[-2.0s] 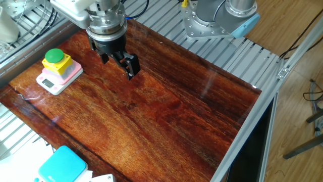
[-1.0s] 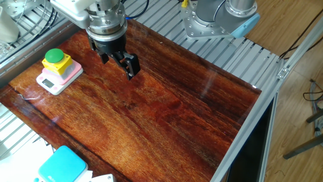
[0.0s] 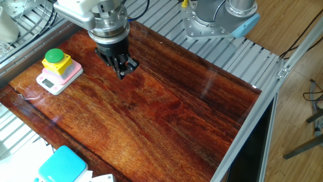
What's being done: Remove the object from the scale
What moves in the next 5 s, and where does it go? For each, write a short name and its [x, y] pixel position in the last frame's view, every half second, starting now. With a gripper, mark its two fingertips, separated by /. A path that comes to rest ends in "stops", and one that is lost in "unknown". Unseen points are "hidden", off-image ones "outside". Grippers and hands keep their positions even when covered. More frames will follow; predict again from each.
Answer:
gripper: [122, 76]/[122, 76] [125, 70]/[125, 70] [128, 70]/[128, 69] [129, 70]/[129, 70] [130, 71]/[129, 70] [130, 70]/[129, 69] [130, 70]/[123, 67] [108, 62]/[97, 60] [102, 58]/[88, 56] [96, 57]/[86, 53] [74, 48]/[64, 45]

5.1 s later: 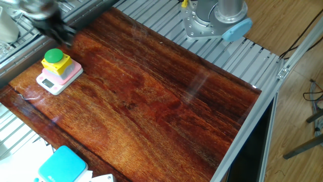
gripper: [70, 46]/[60, 43] [51, 32]/[41, 30] [50, 30]/[38, 28] [50, 31]/[41, 27] [50, 31]/[39, 28] [50, 33]/[38, 30] [49, 34]/[38, 31] [49, 36]/[36, 33] [52, 41]/[37, 37] [55, 47]/[40, 43] [56, 50]/[40, 46]

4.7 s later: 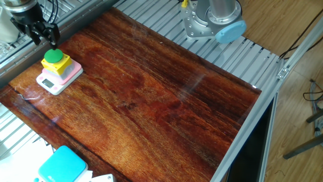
gripper: [56, 49]/[40, 45] [56, 51]/[40, 46] [56, 51]/[40, 47] [57, 52]/[41, 48] [57, 52]/[42, 48] [56, 51]/[41, 47] [57, 52]/[42, 48] [59, 54]/[43, 49] [60, 56]/[44, 52] [62, 58]/[46, 54] [63, 60]/[47, 55]

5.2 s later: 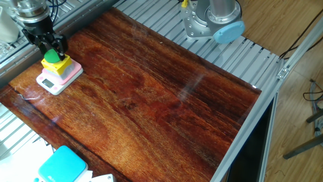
yellow box with green button: [58, 63] [58, 63] [59, 61] [68, 61] [78, 64] [84, 66] [103, 76] [117, 86] [120, 92] [123, 97] [125, 100]
gripper: [63, 60]/[47, 55] [61, 60]/[49, 56] [61, 57]/[50, 54] [69, 56]/[60, 52] [80, 58]/[73, 55] [86, 60]/[75, 57] [104, 68]/[94, 65] [120, 79]/[111, 75] [124, 89]/[115, 85] [129, 95]/[115, 88] [134, 95]/[115, 87]

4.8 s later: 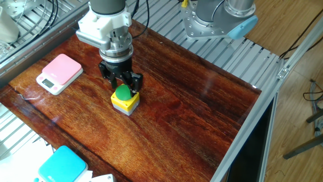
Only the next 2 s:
gripper: [133, 95]/[116, 87] [133, 93]/[115, 86] [118, 74]/[110, 71] [103, 65]/[95, 62] [98, 68]/[91, 65]

